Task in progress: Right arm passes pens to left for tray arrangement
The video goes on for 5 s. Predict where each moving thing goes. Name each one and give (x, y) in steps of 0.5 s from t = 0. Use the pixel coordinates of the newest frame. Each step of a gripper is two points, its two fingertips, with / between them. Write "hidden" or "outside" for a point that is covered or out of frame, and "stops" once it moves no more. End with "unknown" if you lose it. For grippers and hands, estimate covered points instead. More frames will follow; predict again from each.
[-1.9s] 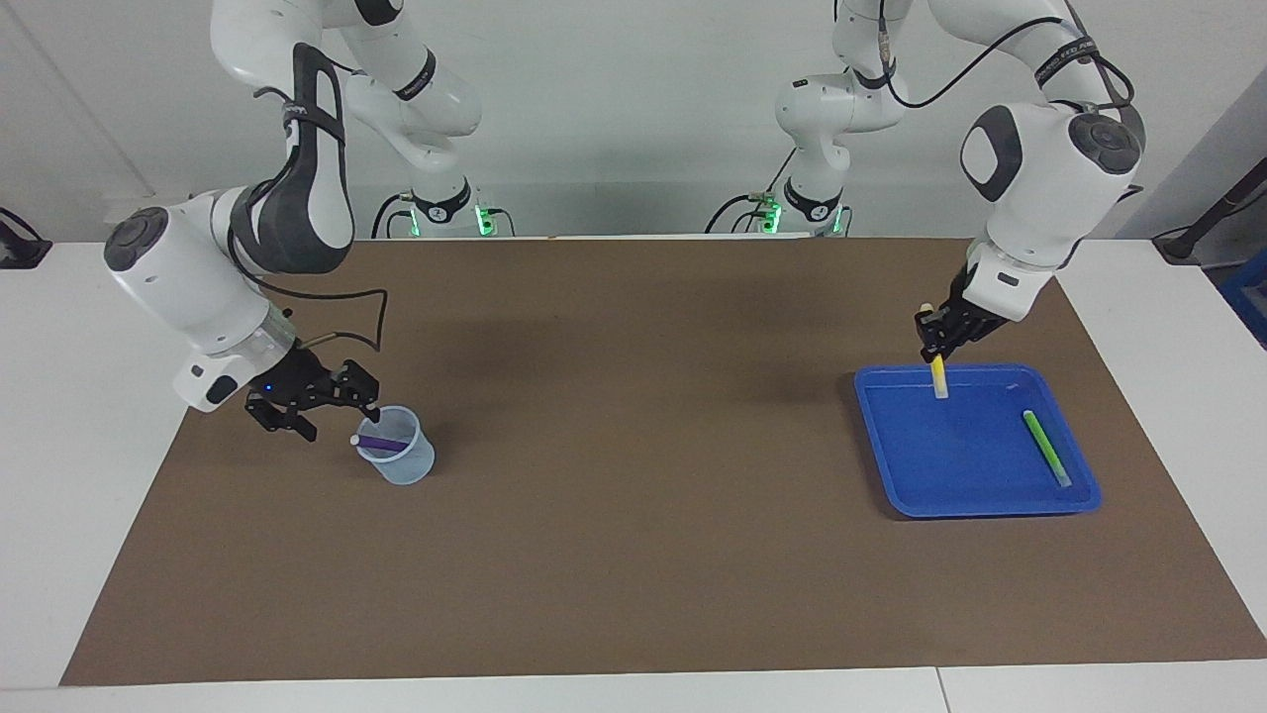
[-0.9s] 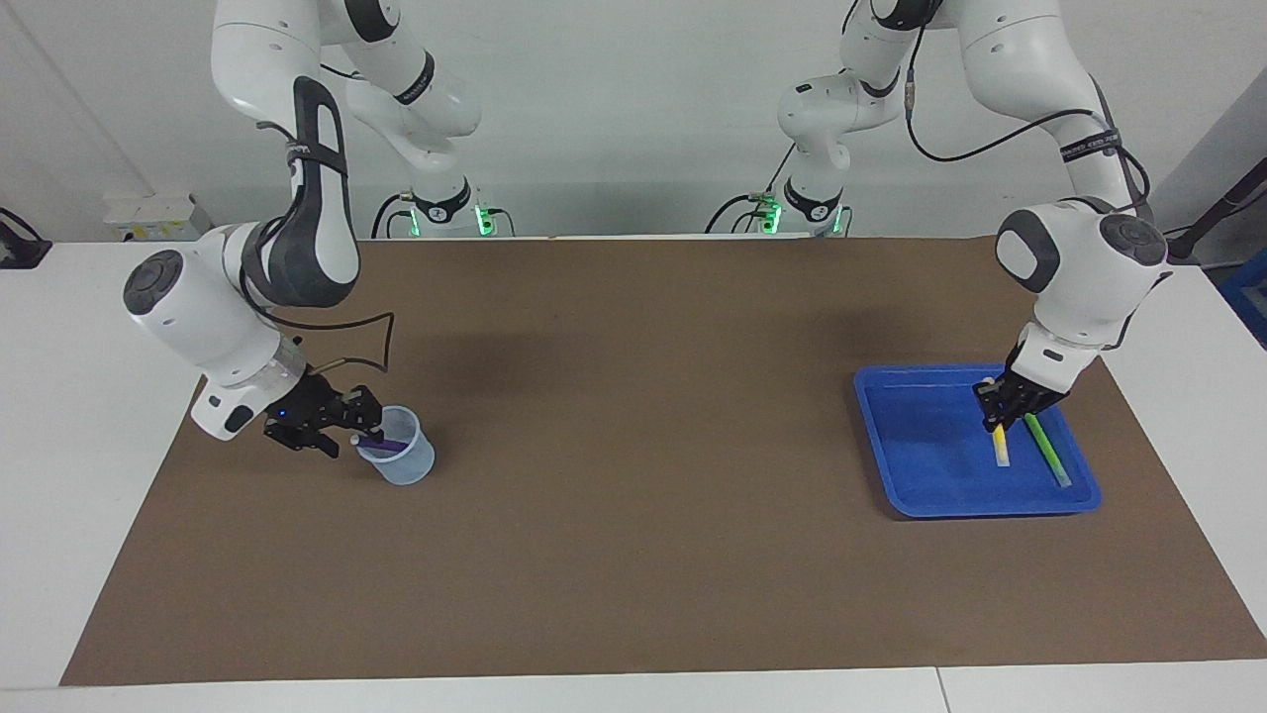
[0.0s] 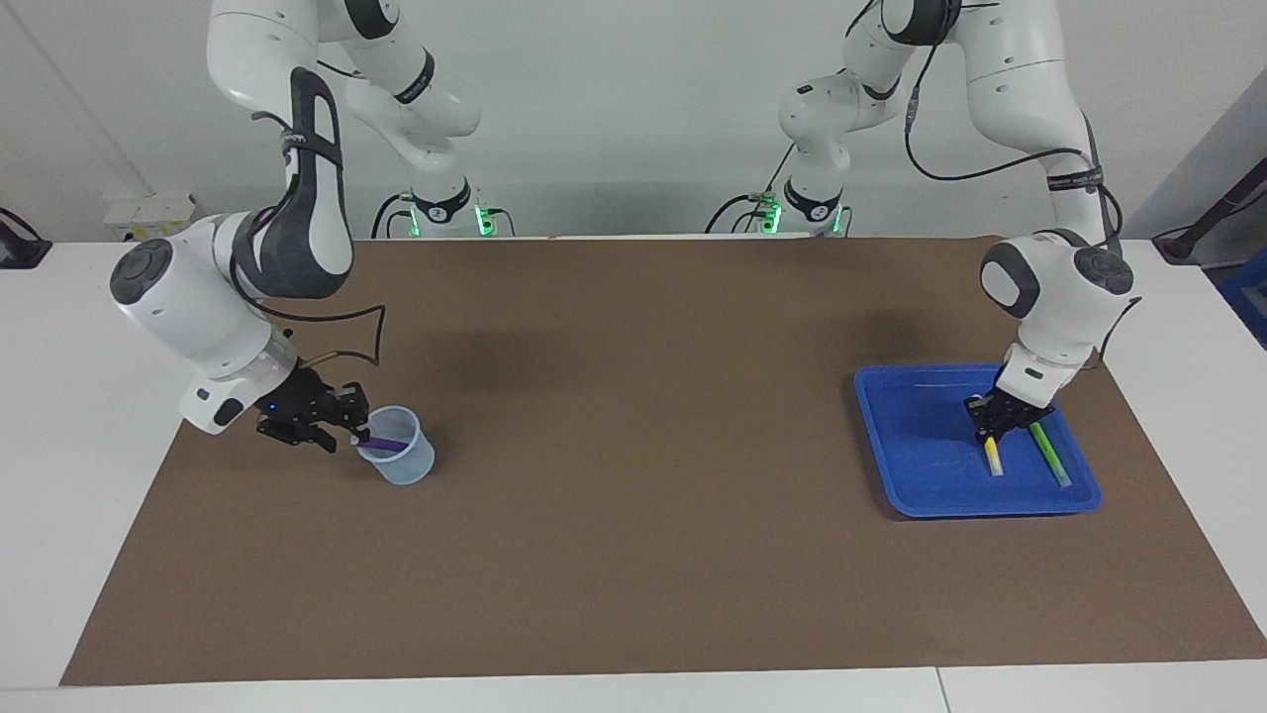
robot's left gripper: (983, 441)/(993, 441) (973, 440)/(1006, 438) (981, 434)/(1025, 425) (954, 427)/(991, 405) (882, 408)/(905, 375) (829, 399)/(843, 359) (786, 371)/(797, 329) (754, 350)/(766, 309) (752, 349)/(756, 306) (752, 353)/(752, 309) (736, 365)/(731, 323)

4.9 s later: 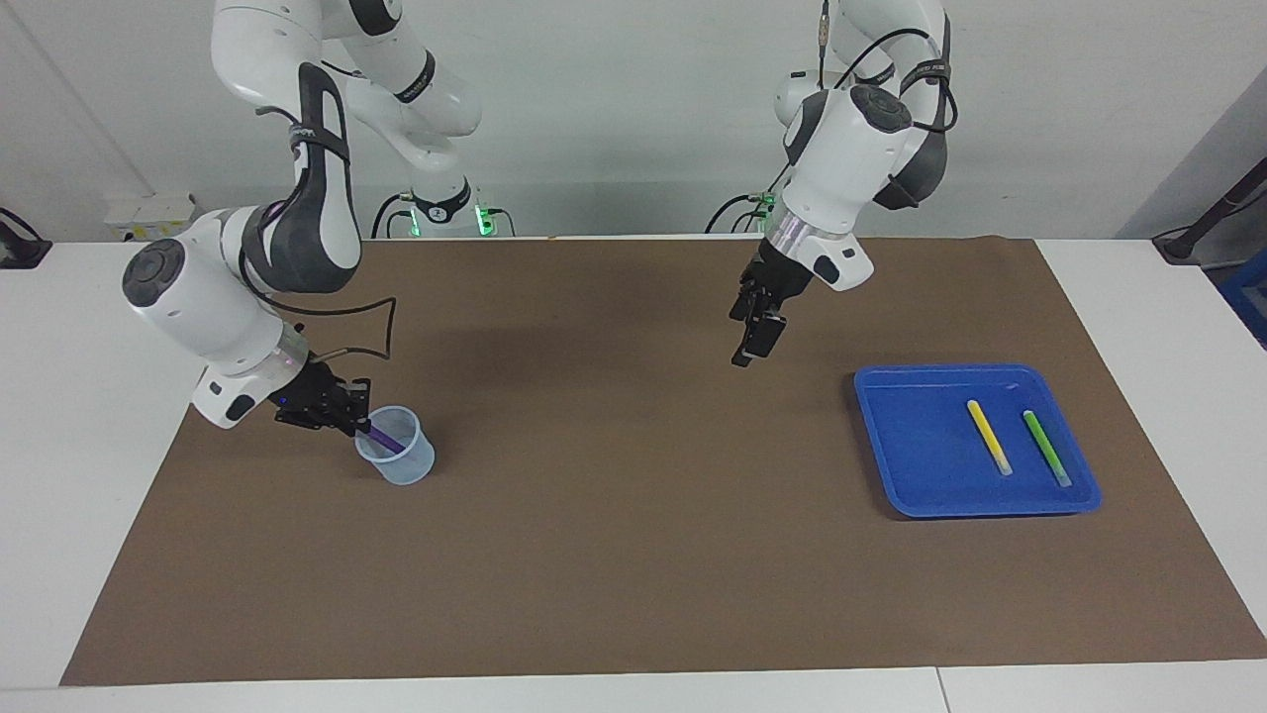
purple pen: (384, 438) (382, 429) (375, 384) (413, 336) (504, 329) (555, 336) (568, 336) (568, 332) (569, 326) stops
robot's left gripper: (740, 363)/(736, 321) (713, 371)/(698, 331) (694, 373)/(673, 335) (635, 362)/(614, 328) (634, 367)/(609, 332) (592, 340)/(569, 304) (580, 347)/(559, 314) (569, 352)/(552, 326) (560, 345)/(557, 341) (564, 349)/(552, 325) (566, 349)/(556, 325)
robot's right gripper: (355, 431)/(367, 429) (352, 422)/(363, 419) (341, 372)/(353, 368) (383, 314)/(395, 311) (469, 309)/(481, 307) (536, 319)/(547, 318) stops

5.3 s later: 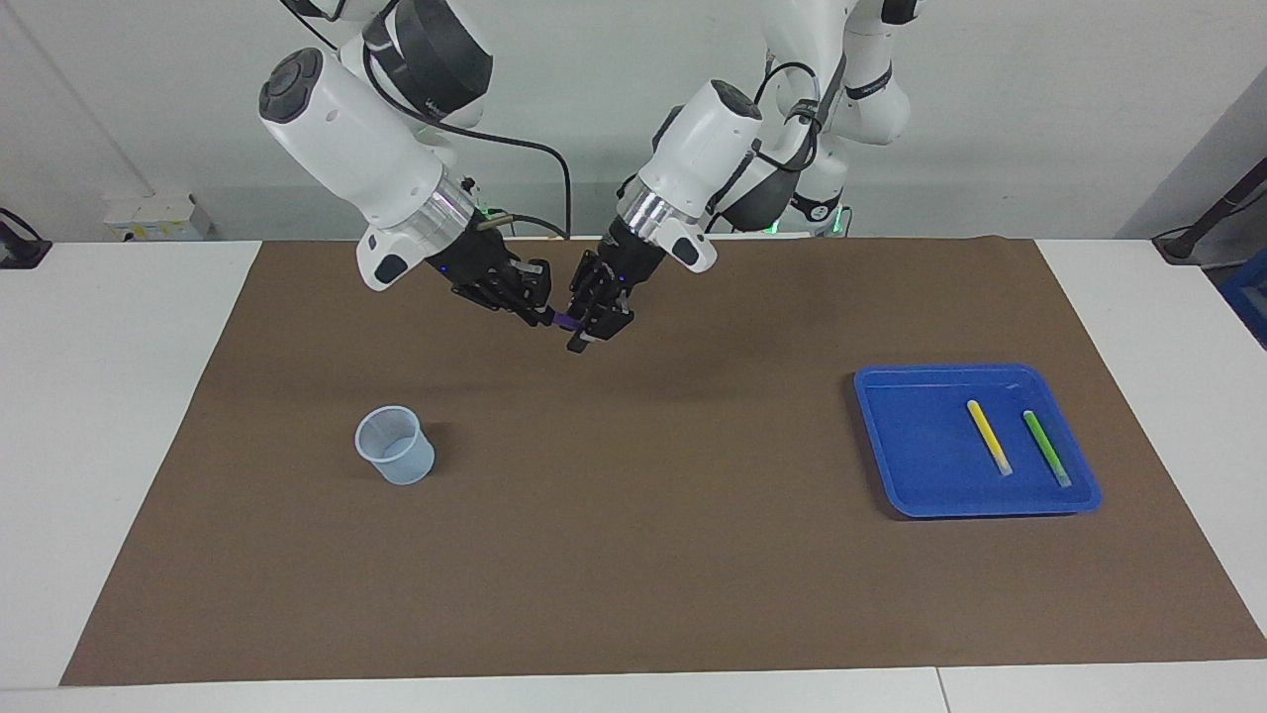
purple pen: (570, 323) (568, 333) (568, 333) (568, 333) (569, 332) (572, 331) (572, 331) (592, 336) (668, 350) (740, 353) (876, 375)
robot's left gripper: (572, 350)/(564, 330) (575, 346)/(571, 337) (576, 349)/(568, 330) (575, 350)/(565, 324) (570, 346)/(562, 327) (570, 344)/(566, 336) (567, 343)/(564, 334) (591, 352)/(590, 344) (652, 355)/(657, 348) (762, 361)/(771, 357) (874, 380)/(885, 378)
robot's right gripper: (538, 320)/(549, 320) (538, 321)/(549, 320) (538, 321)/(549, 320) (538, 321)/(549, 320) (538, 321)/(549, 320) (538, 320)/(549, 319) (527, 322)/(553, 321) (446, 336)/(504, 332) (286, 325)/(354, 325) (265, 322)/(335, 319) (272, 310)/(341, 306)

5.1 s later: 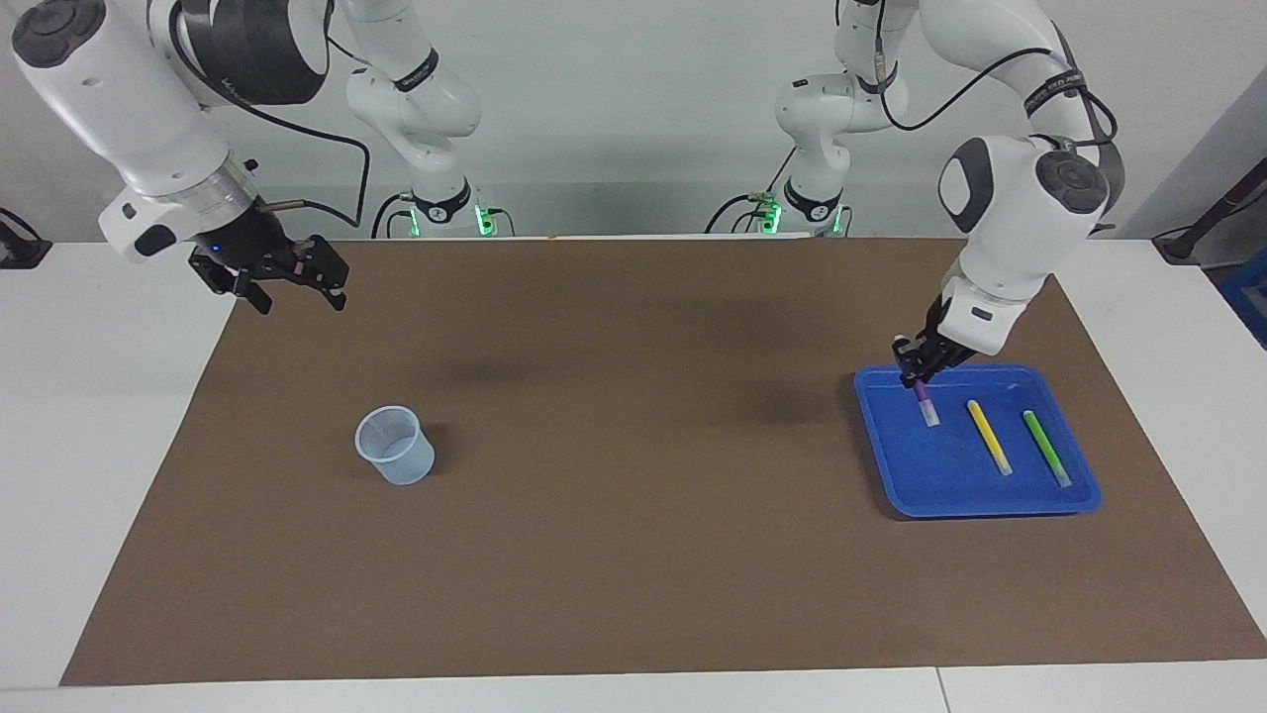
purple pen: (917, 382) (933, 406) (929, 435) (933, 445) (948, 443) (962, 441) stops
robot's left gripper: (905, 384)/(916, 382) (929, 408)/(940, 407) (921, 444)/(931, 443) (919, 447)/(937, 445) (921, 420)/(973, 414) (944, 349)/(1002, 343) (937, 291)/(997, 286) (916, 284)/(978, 281) (913, 297)/(976, 296) (919, 296)/(982, 294) (926, 290)/(990, 288)
robot's right gripper: (270, 308)/(339, 305) (297, 288)/(365, 285) (302, 277)/(370, 274) (299, 280)/(368, 274) (300, 288)/(369, 282) (301, 290)/(370, 283) (303, 291)/(372, 285) (304, 291)/(373, 285) (307, 290)/(376, 283) (309, 268)/(377, 262) (311, 252)/(380, 246)

